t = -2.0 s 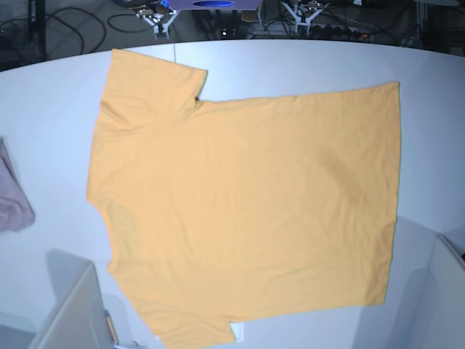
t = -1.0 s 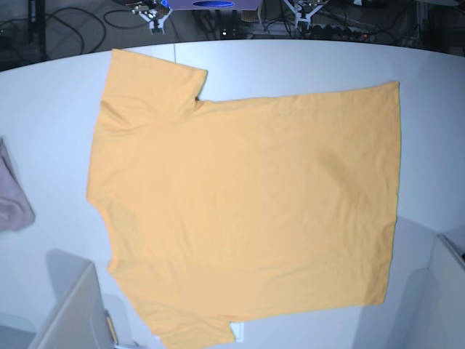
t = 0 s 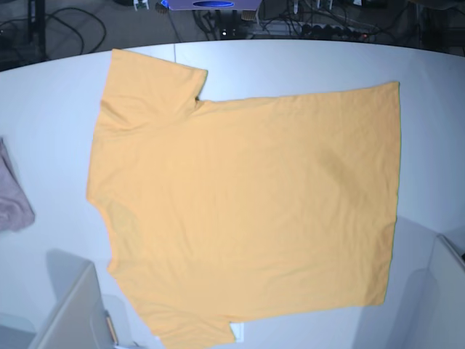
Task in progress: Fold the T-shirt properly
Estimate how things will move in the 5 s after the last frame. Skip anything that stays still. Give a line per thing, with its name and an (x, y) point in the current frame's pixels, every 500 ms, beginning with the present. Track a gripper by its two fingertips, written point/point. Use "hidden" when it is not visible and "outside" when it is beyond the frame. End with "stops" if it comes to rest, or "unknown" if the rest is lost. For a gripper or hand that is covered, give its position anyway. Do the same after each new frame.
robot's left gripper: outside outside outside (374, 34)/(374, 34) (390, 81)/(390, 81) (428, 104)/(409, 105) (431, 87)/(412, 88) (425, 82)/(409, 85) (415, 84)/(401, 89) (395, 90)/(381, 95) (391, 99)/(379, 104)
robot's right gripper: outside outside outside (68, 82)/(68, 82) (66, 129)/(62, 128) (95, 121)/(77, 114) (105, 113)/(89, 105) (115, 108)/(105, 104) (112, 104)/(111, 104) stops

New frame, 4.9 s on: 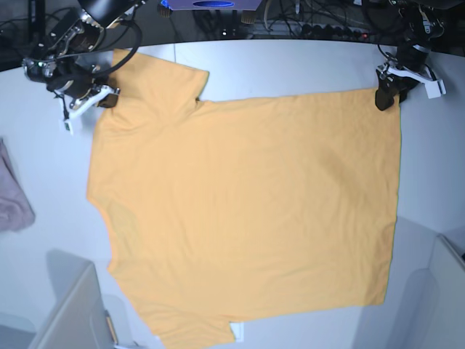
yellow T-shirt: (238, 199) (238, 199) (241, 194) (240, 185) (240, 187) (242, 192) (244, 201) (246, 216) (247, 225) (247, 229) (247, 231)
robot's left gripper: (392, 97)/(380, 103) (383, 100)/(383, 101) (385, 90)/(385, 90) (388, 89)/(387, 89) (391, 98)/(390, 98) (390, 115)/(390, 115) (398, 141)/(397, 142) (403, 153)/(402, 154) (410, 169)/(409, 170) (407, 177)/(406, 178) (408, 182)/(408, 182)
robot's right gripper: (112, 104)/(112, 104) (112, 104)/(112, 104) (113, 96)/(112, 96) (117, 80)/(116, 80) (118, 111)/(117, 111) (121, 135)/(121, 135) (115, 167)/(115, 167) (120, 185)/(119, 185) (114, 212)/(114, 211) (122, 226)/(121, 226) (128, 236)/(128, 236)

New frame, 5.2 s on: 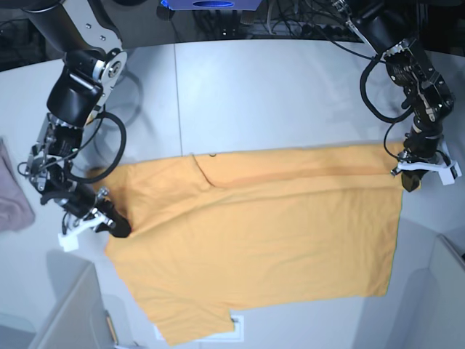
yellow T-shirt: (247, 232) (247, 232) (247, 232) (247, 232) (247, 232) (247, 232) (247, 232) (247, 231) (247, 230) (248, 229) (246, 214)
robot's left gripper: (407, 188)/(407, 188) (401, 192)/(400, 192) (400, 188)/(399, 189) (415, 204)/(394, 223) (447, 140)/(426, 160) (424, 125)/(409, 146) (409, 140)/(395, 162) (410, 148)/(393, 169) (404, 155)/(391, 172) (398, 160)/(398, 161) (402, 144)/(401, 145)
robot's right gripper: (123, 238)/(123, 237) (128, 232)/(127, 232) (125, 234)/(124, 232) (108, 242)/(102, 233) (83, 203)/(77, 185) (101, 176)/(96, 158) (105, 183)/(101, 165) (103, 187)/(99, 168) (103, 185)/(101, 170) (99, 175)/(98, 175) (91, 161)/(91, 160)

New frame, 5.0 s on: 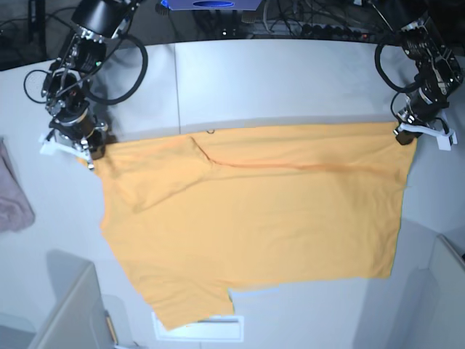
yellow T-shirt: (246, 214) (247, 191) (248, 167) (251, 158) (252, 151) (251, 148) stops
robot's left gripper: (402, 144)/(401, 145) (405, 112)/(404, 112) (403, 86)/(401, 87) (412, 78)/(411, 79) (412, 79)/(410, 79) (412, 75)/(410, 76) (448, 62)/(427, 78) (459, 111)/(439, 122) (426, 156)/(425, 156) (432, 146)/(431, 146) (432, 145)/(431, 145)
robot's right gripper: (91, 161)/(91, 160) (93, 113)/(93, 112) (101, 92)/(101, 92) (102, 77)/(102, 76) (103, 67)/(103, 66) (103, 66)/(103, 65) (99, 67)/(95, 53) (56, 117)/(52, 102) (81, 204)/(73, 189) (117, 242)/(102, 226) (143, 243)/(129, 235)

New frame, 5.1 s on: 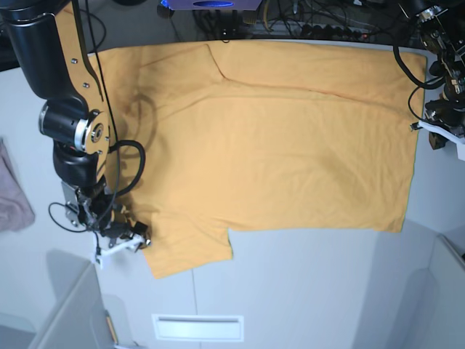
yellow T-shirt: (251, 147) (251, 147) (251, 147) (251, 147) (251, 147) (251, 147) (252, 145) (252, 143) (252, 134) (253, 124) (253, 117)
robot's left gripper: (432, 145)/(431, 145) (436, 158)/(436, 158) (439, 218)/(411, 228) (407, 220)/(377, 225) (411, 214)/(382, 222) (398, 215)/(398, 215) (394, 218)/(393, 218) (405, 214)/(404, 214) (417, 193)/(416, 193) (413, 182)/(412, 182) (410, 175)/(409, 175)
robot's right gripper: (143, 243)/(129, 235) (143, 235)/(143, 235) (145, 235)/(144, 235) (146, 235)/(145, 235) (144, 235)/(144, 235) (144, 235)/(143, 235) (138, 237)/(137, 237) (136, 234)/(136, 234) (132, 218)/(131, 218) (123, 206)/(122, 206) (122, 184)/(121, 184)

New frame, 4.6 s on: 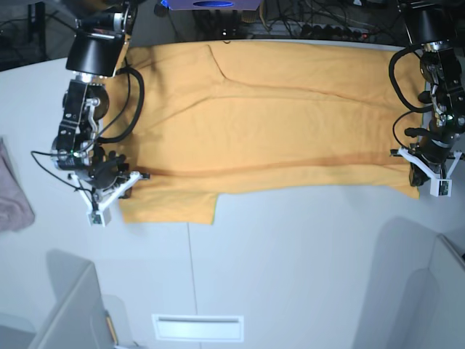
yellow T-shirt: (253, 123) (254, 116) (254, 110) (255, 105) (255, 103) (255, 99) (255, 97) (255, 97) (255, 97) (258, 119) (257, 144)
robot's left gripper: (413, 182)/(411, 182) (408, 176)/(407, 176) (413, 162)/(412, 162) (414, 143)/(413, 143) (413, 135)/(412, 135) (421, 118)/(420, 118) (413, 112)/(412, 111) (436, 117)/(407, 110) (410, 119)/(410, 119) (402, 119)/(402, 119) (400, 166)/(399, 166)
robot's right gripper: (125, 201)/(124, 201) (117, 182)/(117, 182) (115, 156)/(114, 156) (122, 128)/(121, 128) (112, 128)/(111, 128) (109, 122)/(108, 122) (110, 116)/(110, 116) (112, 117)/(97, 114) (128, 125)/(128, 125) (139, 130)/(139, 130) (137, 180)/(137, 180)

